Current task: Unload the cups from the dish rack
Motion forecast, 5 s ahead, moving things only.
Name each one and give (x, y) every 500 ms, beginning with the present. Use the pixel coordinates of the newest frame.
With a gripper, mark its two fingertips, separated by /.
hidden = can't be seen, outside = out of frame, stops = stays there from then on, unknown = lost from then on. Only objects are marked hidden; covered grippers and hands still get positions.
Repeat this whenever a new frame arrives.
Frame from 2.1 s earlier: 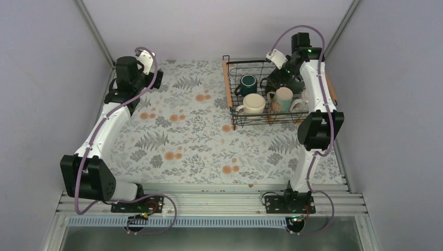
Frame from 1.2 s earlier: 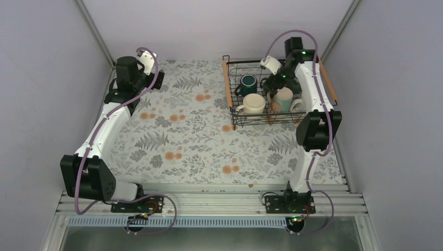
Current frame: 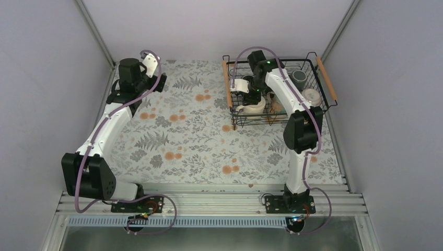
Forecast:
cream mug: (253, 105) (253, 105) (253, 105) (253, 105) (254, 105) (258, 105) (261, 105) (261, 105) (262, 104) (262, 97) (259, 81)
robot's left gripper: (142, 64)/(165, 74) (143, 66)/(166, 76) (144, 67)/(166, 78) (144, 67)/(166, 78) (145, 68)/(166, 79) (145, 68)/(166, 79) (146, 68)/(166, 80) (146, 68)/(167, 80) (148, 68)/(168, 80) (154, 60)/(173, 75) (184, 44)/(199, 61)
robot's right gripper: (244, 105)/(245, 94) (250, 98)/(250, 88) (247, 107)/(246, 98) (241, 110)/(239, 101) (243, 108)/(241, 99) (252, 104)/(251, 96) (254, 103)/(253, 95) (250, 105)/(249, 98) (248, 105)/(248, 103) (248, 93)/(248, 90) (254, 66)/(255, 63)

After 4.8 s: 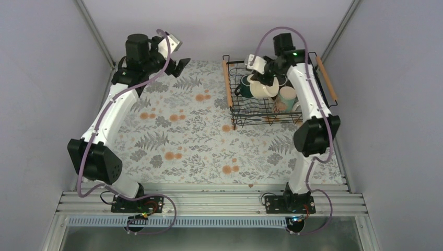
cream mug: (264, 86) (251, 71) (242, 64) (236, 65) (233, 66) (214, 60) hidden hidden hidden (133, 88) (133, 88)
robot's left gripper: (171, 42)/(190, 60) (206, 53)/(213, 69) (229, 64)/(230, 77) (235, 69)/(235, 76) (233, 73)/(233, 74) (216, 68)/(217, 69) (162, 67)/(163, 69) (141, 85)/(143, 86) (135, 90)/(136, 91) (137, 94)/(138, 95) (134, 89)/(137, 93)
robot's right gripper: (252, 78)/(253, 75) (250, 54)/(252, 51) (243, 50)/(245, 47) (237, 52)/(238, 49) (235, 54)/(238, 45) (239, 66)/(249, 46) (243, 83)/(249, 64) (244, 84)/(250, 65) stops

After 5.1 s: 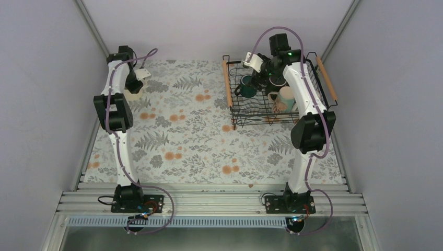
robot's left gripper: (133, 88)/(138, 93) (123, 68)/(135, 80) (140, 45)/(160, 61) (148, 46)/(167, 59) (150, 51)/(169, 63) (151, 52)/(169, 65) (152, 53)/(170, 65) (153, 52)/(171, 65) (152, 54)/(170, 67) (153, 60)/(171, 73) (150, 58)/(169, 72)
robot's right gripper: (245, 86)/(252, 67) (252, 88)/(258, 68) (252, 86)/(256, 69) (241, 90)/(244, 73) (239, 87)/(243, 70) (240, 82)/(245, 65) (242, 79)/(248, 64) (250, 83)/(257, 68) (254, 87)/(258, 71) (257, 96)/(255, 82) (255, 102)/(250, 91)

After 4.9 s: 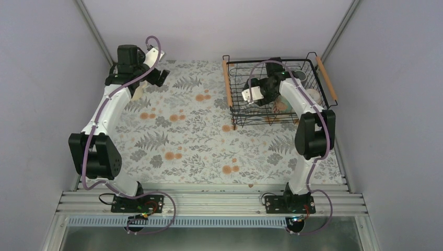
dark green mug: (252, 89) (253, 87) (253, 87) (253, 87) (261, 80) (261, 76) (259, 69) (257, 65) (255, 66) (252, 63) (234, 55)
robot's left gripper: (150, 58)/(169, 72) (149, 59)/(168, 73) (149, 60)/(168, 74) (149, 59)/(168, 73) (167, 56)/(184, 72) (203, 54)/(213, 74) (228, 62)/(233, 80) (246, 63)/(247, 79) (252, 66)/(251, 76) (250, 70)/(250, 70) (237, 64)/(237, 65)
robot's right gripper: (255, 103)/(251, 91) (250, 101)/(245, 91) (248, 95)/(247, 93) (247, 94)/(246, 92) (250, 79)/(250, 77) (255, 71)/(256, 69) (260, 58)/(261, 56) (259, 56)/(260, 54) (256, 58)/(257, 56) (256, 58)/(258, 54) (255, 71)/(263, 49)

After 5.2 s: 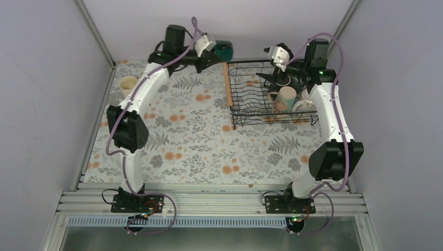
dark green mug: (221, 51) (177, 62) (164, 76) (162, 84) stops
black mug: (278, 83) (278, 83) (278, 83) (278, 83) (278, 83) (278, 83) hidden hidden hidden (270, 84) (267, 78)
robot's left gripper: (220, 59)/(220, 59) (178, 62)/(179, 63) (162, 84)/(162, 85) (162, 91)/(162, 92) (161, 91)/(162, 92) (160, 87)/(162, 94) (164, 81)/(167, 94) (168, 72)/(171, 87) (171, 75)/(173, 89) (177, 69)/(179, 85) (190, 45)/(198, 66)
robot's right gripper: (257, 74)/(265, 50) (263, 72)/(273, 51) (269, 82)/(277, 62) (273, 87)/(278, 66) (272, 93)/(273, 75) (262, 86)/(263, 69) (266, 87)/(267, 72) (268, 86)/(268, 72) (270, 81)/(270, 78) (267, 81)/(267, 79) (259, 69)/(259, 67)

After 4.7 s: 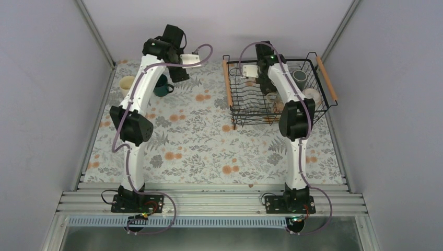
black mug: (270, 84) (264, 74) (258, 69) (253, 65) (251, 64) (249, 65) (248, 68) (234, 64) (192, 70) (148, 96) (131, 116)
robot's left gripper: (182, 62)/(186, 80) (199, 44)/(207, 66) (229, 56)/(232, 74) (239, 63)/(239, 79) (244, 69)/(244, 77) (244, 71)/(244, 73) (245, 72)/(245, 74) (235, 71)/(235, 72) (193, 67)/(194, 69) (148, 106)/(148, 107) (126, 122)/(127, 123)
robot's right gripper: (262, 78)/(262, 75) (257, 64)/(257, 61) (253, 57)/(254, 54) (251, 53)/(252, 50) (249, 52)/(251, 49) (248, 51)/(249, 48) (246, 56)/(250, 48) (248, 66)/(257, 47) (258, 85)/(263, 68) (262, 91)/(266, 75) (265, 92)/(269, 77)

